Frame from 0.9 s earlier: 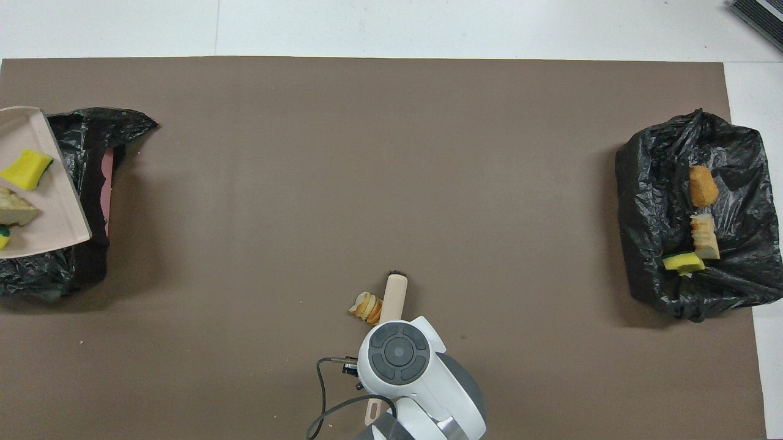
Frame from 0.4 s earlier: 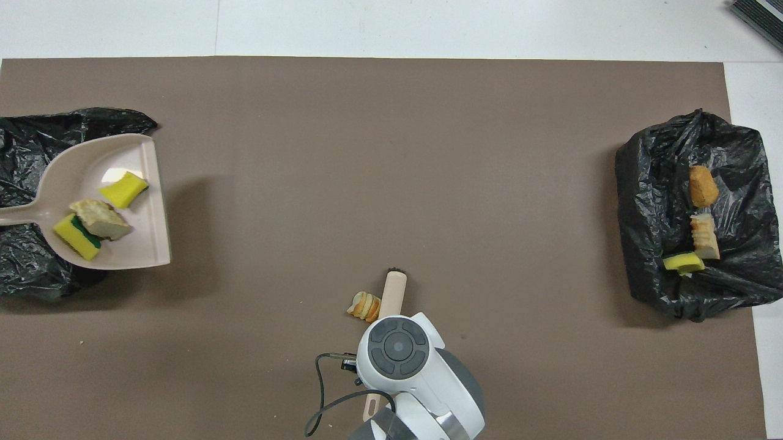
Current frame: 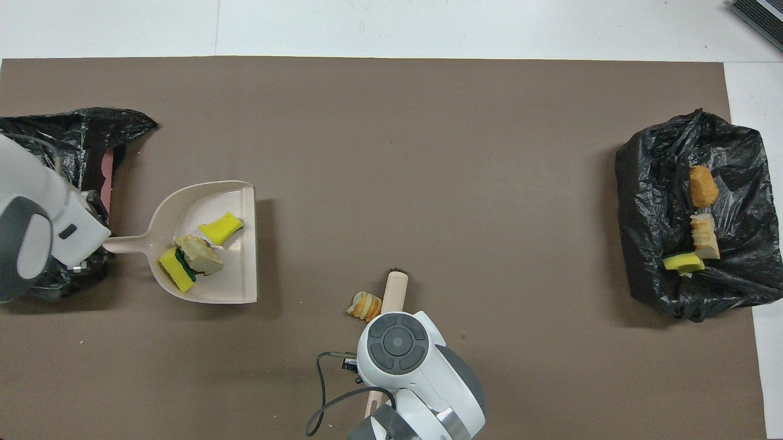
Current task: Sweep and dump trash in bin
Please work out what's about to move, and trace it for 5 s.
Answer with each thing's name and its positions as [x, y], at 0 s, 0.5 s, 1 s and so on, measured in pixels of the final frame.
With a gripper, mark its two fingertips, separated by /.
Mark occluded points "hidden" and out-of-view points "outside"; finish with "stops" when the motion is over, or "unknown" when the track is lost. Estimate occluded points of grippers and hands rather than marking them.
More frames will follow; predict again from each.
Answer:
beige dustpan: [196, 243] [242, 264] [274, 270] [274, 270] [261, 267] [197, 245] [88, 202] [16, 201] [1, 221] hidden hidden
beige hand brush: [385, 341] [385, 341] [382, 339] [339, 324] [348, 325] [367, 339] [362, 369] stops
orange-striped croissant piece: [363, 307] [363, 306] [360, 303] [323, 287] [304, 284] [243, 261] [145, 215] [38, 199] [5, 213] [39, 224] [49, 226]
yellow sponge piece: [220, 229] [266, 249] [298, 255] [298, 255] [285, 252] [222, 229] [113, 184] hidden hidden [24, 196] [27, 194]
yellow and green sponge: [177, 269] [225, 287] [260, 292] [261, 292] [246, 288] [184, 269] [79, 235] hidden hidden hidden hidden
pale bread chunk: [199, 254] [247, 272] [280, 279] [280, 279] [266, 275] [204, 255] [97, 216] hidden hidden [9, 229] [7, 229]
robot's left gripper: [113, 256]/[114, 240] [186, 274]/[188, 258] [199, 278]/[200, 262] [199, 279]/[199, 263] [188, 276]/[188, 260] [129, 252]/[130, 235] outside outside outside outside outside
robot's right gripper: [388, 374]/[375, 371] [388, 375]/[375, 373] [373, 368]/[361, 366] [314, 356]/[302, 352] [323, 369]/[310, 365] [382, 375]/[368, 374] [373, 409]/[360, 410] [383, 405]/[351, 407] [406, 376]/[353, 378] [481, 312]/[423, 318] [580, 254]/[518, 261]

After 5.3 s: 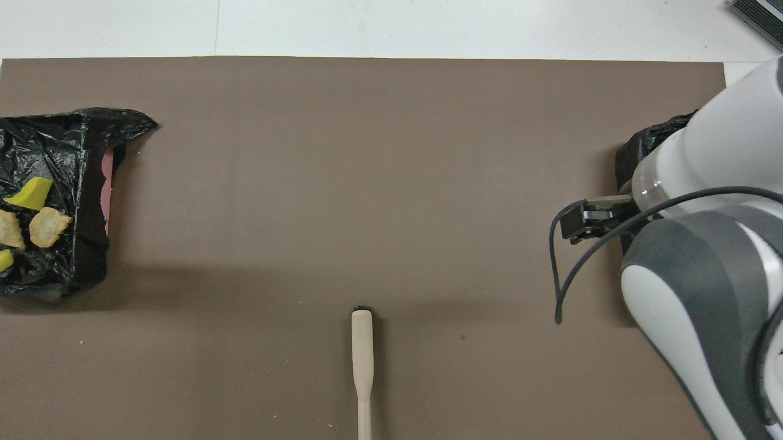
beige dustpan: hidden [10, 183] [155, 164] [183, 160] [322, 161] [344, 166] [354, 178] stops
robot's left gripper: outside outside [96, 227]/[80, 215] [237, 228]/[219, 223] [335, 227]/[319, 226] [350, 228]/[335, 228] [361, 236]/[342, 236] [330, 221]/[282, 219] [202, 212]/[142, 202] [81, 216]/[10, 207] [51, 215]/outside
robot's right gripper: [644, 233]/[579, 235] [724, 217]/[655, 217] [735, 214]/[664, 216] [750, 216]/[678, 219] [766, 223]/[693, 224] [764, 233]/[691, 234] stops

